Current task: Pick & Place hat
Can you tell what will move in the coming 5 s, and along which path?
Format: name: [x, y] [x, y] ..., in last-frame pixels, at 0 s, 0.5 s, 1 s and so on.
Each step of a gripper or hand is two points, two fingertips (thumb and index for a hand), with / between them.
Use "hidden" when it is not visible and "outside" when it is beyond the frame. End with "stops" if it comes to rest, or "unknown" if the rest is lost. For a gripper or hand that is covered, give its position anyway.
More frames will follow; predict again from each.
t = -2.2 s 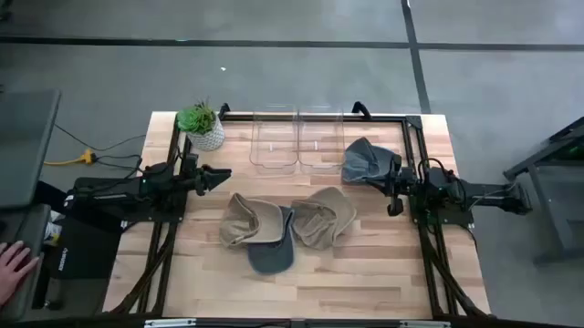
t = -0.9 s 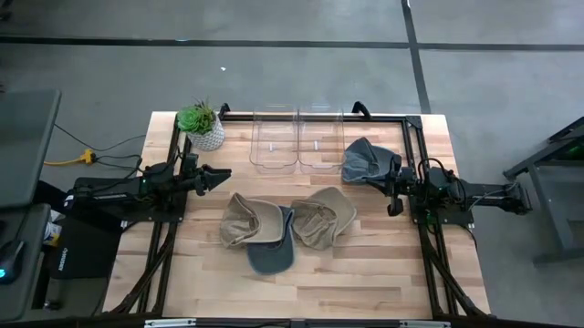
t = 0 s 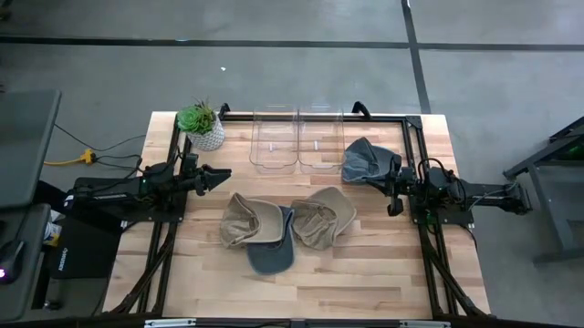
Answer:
robot's left gripper: [231, 173]/[231, 176] [231, 173]/[231, 176] [231, 174]/[231, 177] [227, 174]/[228, 176] [222, 182]/[223, 184] [229, 181]/[230, 187] [234, 183]/[236, 192] [235, 187]/[236, 199] [234, 188]/[232, 200] [234, 182]/[232, 193] [237, 179]/[235, 195]

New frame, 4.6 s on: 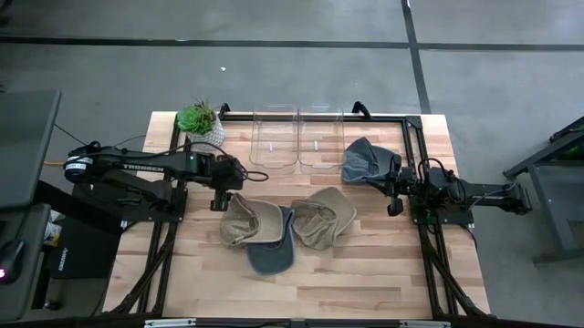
tan baseball cap: [250, 220] [250, 220] [250, 220] [250, 221] [251, 221] [251, 221] [252, 223] [251, 223] [250, 226] [260, 225] [273, 209]
human hand: outside outside outside outside outside [95, 34]/[97, 40] [179, 26]/[176, 32] outside outside outside outside
robot's left gripper: [236, 182]/[234, 193] [237, 179]/[234, 196] [237, 189]/[231, 205] [247, 189]/[242, 205] [247, 195]/[244, 204] [246, 204]/[246, 204] [244, 203]/[244, 203] [243, 202]/[243, 202] [237, 207]/[237, 207] [246, 206]/[246, 206] [255, 196]/[255, 196]

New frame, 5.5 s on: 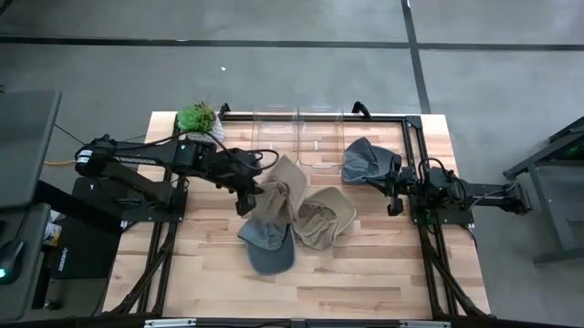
tan baseball cap: [279, 192] [284, 188] [290, 175] [296, 164] [294, 157] [292, 149] [290, 147] stops
robot's left gripper: [263, 191]/[263, 191] [268, 187]/[268, 187] [276, 175]/[276, 175] [280, 166]/[280, 166] [279, 161]/[279, 161] [276, 153]/[276, 153] stops
robot's right gripper: [366, 181]/[366, 181] [367, 174]/[367, 174] [367, 174]/[367, 174] [371, 178]/[369, 175] [360, 175]/[360, 164] [327, 174]/[329, 162] [318, 166]/[321, 151] [312, 163]/[315, 147] [301, 164]/[304, 149] [298, 160]/[301, 147] [300, 153]/[301, 148]

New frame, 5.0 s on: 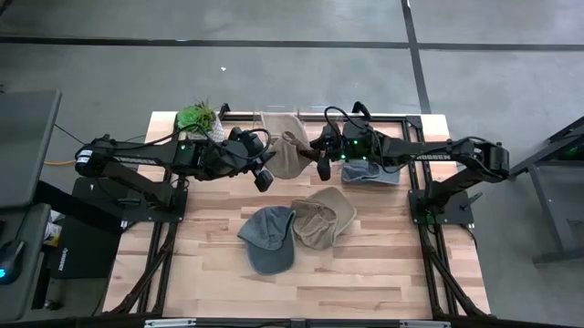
tan baseball cap: [287, 145] [286, 145] [285, 145] [284, 146] [283, 147] [288, 134] [301, 113] [322, 113] [324, 123] [322, 126] [320, 134]
robot's left gripper: [275, 151]/[275, 151] [273, 153]/[273, 153] [274, 156]/[276, 160] [270, 151]/[281, 166] [250, 147]/[262, 161] [223, 141]/[237, 148] [218, 146]/[233, 153] [200, 145]/[216, 150] [212, 156]/[224, 159] [218, 160]/[228, 163] [219, 160]/[229, 163]
robot's right gripper: [300, 153]/[301, 148] [300, 150]/[300, 150] [300, 150]/[300, 150] [300, 150]/[301, 150] [301, 150]/[301, 149] [306, 139]/[306, 139] [324, 117]/[324, 116] [346, 116]/[346, 116] [344, 125]/[345, 125] [342, 125]/[342, 125] [336, 132]/[337, 131]

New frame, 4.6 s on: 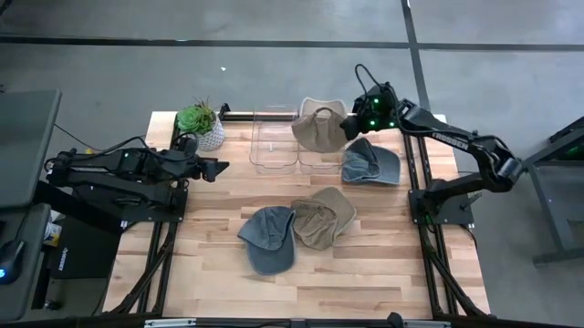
tan baseball cap: [321, 126] [319, 136] [318, 139] [320, 142] stops
robot's right gripper: [339, 126]/[339, 126] [336, 133]/[336, 133] [334, 132]/[334, 132] [333, 132]/[337, 130] [338, 125]/[342, 123] [351, 133]/[351, 133] [343, 137]/[343, 137] [340, 144]/[340, 144] [341, 132]/[341, 132] [345, 145]/[345, 145] [351, 165]/[351, 165]

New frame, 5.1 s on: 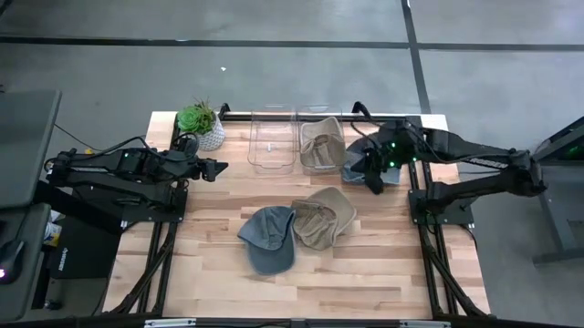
khaki baseball cap: [323, 218] [323, 218] [323, 218] [323, 218] [323, 218] [323, 218] [322, 217] [320, 213] [317, 207] [314, 200] [312, 197]
robot's left gripper: [217, 161]/[228, 164] [217, 161]/[228, 164] [217, 161]/[227, 163] [218, 160]/[228, 162] [218, 161]/[229, 162] [218, 162]/[228, 163] [217, 163]/[228, 165] [217, 163]/[228, 165] [218, 164]/[228, 166] [223, 167]/[232, 168] [243, 174]/[251, 178]
robot's right gripper: [351, 170]/[351, 170] [355, 198]/[355, 198] [366, 230]/[366, 230] [362, 244]/[357, 237] [347, 241]/[336, 232] [338, 238]/[327, 229] [335, 234]/[326, 226] [330, 226]/[329, 225] [330, 220]/[330, 219] [329, 216]/[328, 216] [324, 208]/[324, 207]

